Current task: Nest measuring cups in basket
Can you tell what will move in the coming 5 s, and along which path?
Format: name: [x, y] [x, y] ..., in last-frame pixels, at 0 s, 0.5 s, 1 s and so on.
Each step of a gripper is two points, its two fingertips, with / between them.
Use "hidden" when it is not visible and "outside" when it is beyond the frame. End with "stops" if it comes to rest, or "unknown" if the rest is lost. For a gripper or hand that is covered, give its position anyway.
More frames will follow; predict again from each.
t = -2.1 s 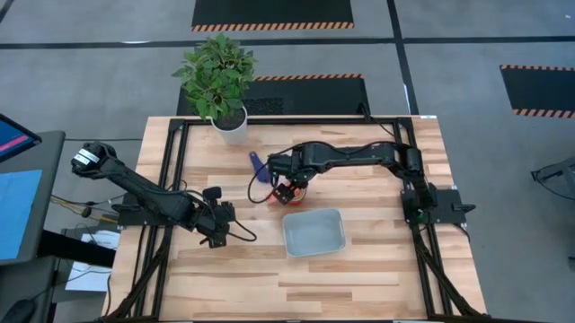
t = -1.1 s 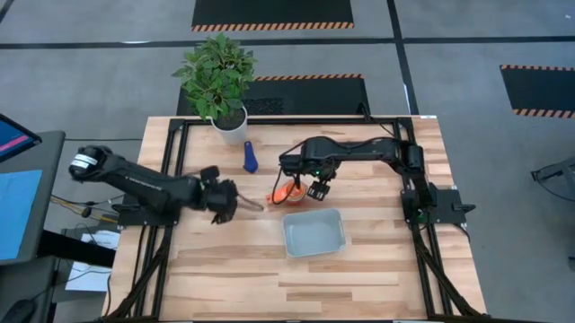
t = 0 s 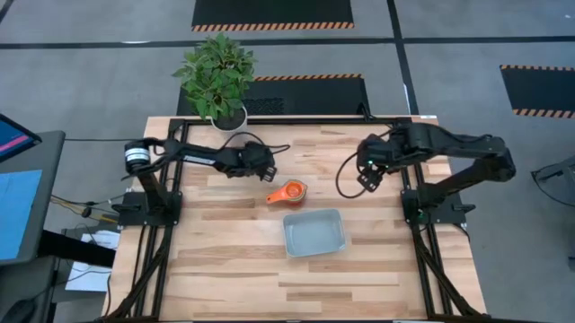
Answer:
blue measuring cup: hidden [244, 194] [230, 221] [230, 221] [232, 220] [233, 220] [234, 220] [237, 223] [248, 238] [244, 241] [243, 241]
robot's left gripper: [254, 162]/[262, 166] [242, 197]/[250, 202] [232, 214]/[240, 220] [190, 223]/[198, 230] [203, 217]/[209, 225] [219, 213]/[223, 221] [235, 208]/[240, 216] [241, 221]/[246, 229] [257, 249]/[260, 257] [241, 248]/[244, 257] [230, 227]/[234, 236]
robot's right gripper: [367, 175]/[380, 161] [368, 176]/[380, 162] [357, 172]/[370, 158] [293, 188]/[299, 170] [266, 194]/[271, 177] [264, 196]/[269, 179] [267, 195]/[272, 179] [275, 200]/[280, 184] [285, 201]/[290, 184] [330, 218]/[335, 198] [344, 266]/[352, 249]

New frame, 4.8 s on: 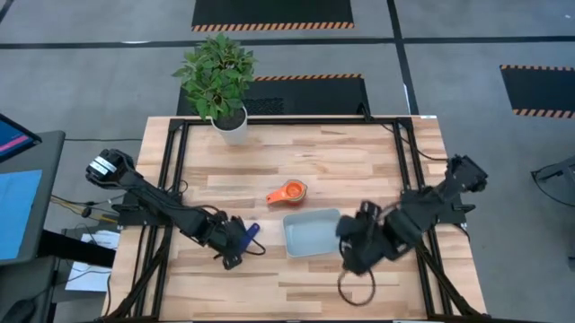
blue measuring cup: [243, 241] [243, 241] [252, 247] [269, 298] [270, 299] [270, 299] [270, 299] [270, 299] [269, 300] stops
robot's left gripper: [237, 241]/[240, 249] [232, 220]/[234, 229] [246, 234]/[246, 241] [252, 265]/[252, 272] [243, 263]/[243, 270] [219, 263]/[220, 269] [222, 261]/[223, 268] [222, 262]/[223, 269] [222, 262]/[223, 269] [223, 262]/[224, 269] [231, 285]/[229, 292]
robot's right gripper: [345, 246]/[351, 226] [321, 295]/[330, 278] [300, 282]/[310, 267] [301, 285]/[311, 268] [290, 308]/[299, 292] [278, 288]/[290, 276] [266, 289]/[277, 279] [263, 280]/[275, 271] [259, 283]/[271, 273] [254, 289]/[265, 279] [255, 290]/[265, 280]

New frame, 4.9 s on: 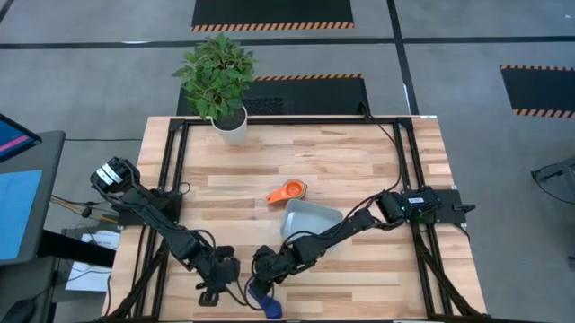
blue measuring cup: [267, 303] [267, 303] [267, 303] [267, 303] [268, 303] [268, 304] [268, 305] [270, 304] [273, 302] [283, 290] hidden
robot's left gripper: [230, 285]/[228, 292] [241, 291]/[238, 301] [249, 287]/[247, 298] [254, 285]/[251, 296] [257, 284]/[255, 293] [258, 284]/[257, 287] [259, 282]/[259, 283] [260, 281]/[260, 281] [261, 280]/[261, 280] [271, 270]/[271, 270] [273, 266]/[273, 266]
robot's right gripper: [254, 289]/[265, 279] [255, 292]/[264, 281] [255, 295]/[265, 284] [256, 295]/[266, 284] [257, 296]/[267, 285] [257, 296]/[268, 284] [258, 296]/[268, 285] [261, 299]/[271, 287] [260, 299]/[271, 287] [264, 295]/[275, 282] [265, 293]/[276, 280]

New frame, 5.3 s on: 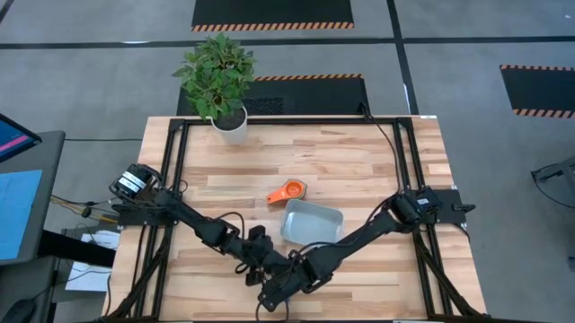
robot's left gripper: [274, 262]/[274, 262] [277, 247]/[277, 247] [232, 250]/[232, 250] [224, 247]/[225, 252] [226, 241]/[227, 249] [226, 240]/[227, 248] [227, 238]/[228, 246] [229, 236]/[230, 243] stops
robot's right gripper: [262, 291]/[273, 276] [265, 287]/[275, 271] [299, 283]/[308, 264] [298, 294]/[302, 275] [289, 285]/[286, 270] [285, 280]/[280, 266] [286, 277]/[278, 263] [287, 279]/[278, 265] [286, 276]/[277, 263] [281, 275]/[272, 261] [280, 274]/[271, 260]

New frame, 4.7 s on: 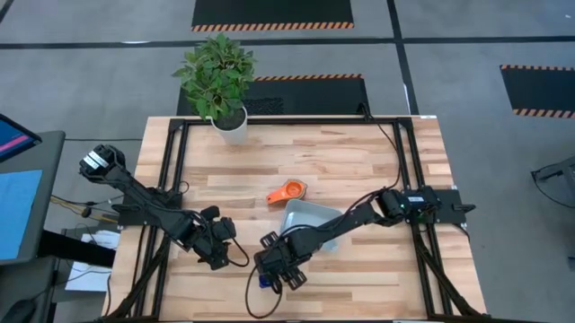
blue measuring cup: [271, 273] [270, 273] [266, 274] [266, 272] [265, 271] [265, 270] hidden hidden hidden hidden [289, 188]
robot's left gripper: [229, 236]/[231, 243] [230, 235]/[231, 242] [230, 233]/[232, 241] [227, 231]/[229, 238] [222, 228]/[224, 235] [216, 223]/[218, 230] [215, 222]/[217, 230] [211, 219]/[213, 227] stops
robot's right gripper: [280, 275]/[272, 261] [278, 274]/[270, 260] [278, 274]/[270, 261] [276, 273]/[272, 265] [277, 273]/[273, 264] [280, 271]/[276, 260] [269, 263]/[266, 252] [283, 242]/[281, 232] [292, 204]/[291, 193] [298, 190]/[298, 180] [297, 193]/[299, 182]

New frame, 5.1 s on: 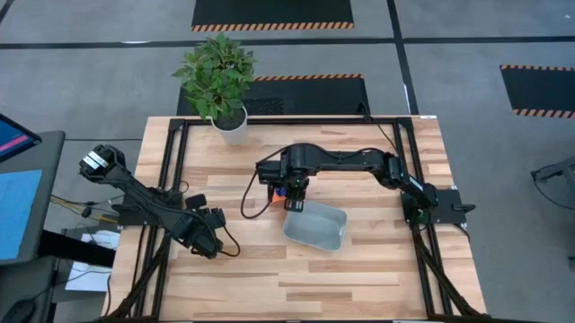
blue measuring cup: [289, 188] [289, 188] [293, 188] [303, 185] stops
robot's right gripper: [297, 193]/[299, 183] [297, 193]/[299, 182] [302, 192]/[303, 182] [313, 189]/[315, 179] [306, 192]/[308, 181] [306, 192]/[309, 180] [319, 176]/[325, 167] [339, 159]/[346, 157] [308, 184]/[310, 182] [315, 185]/[315, 185] [313, 192]/[313, 192]

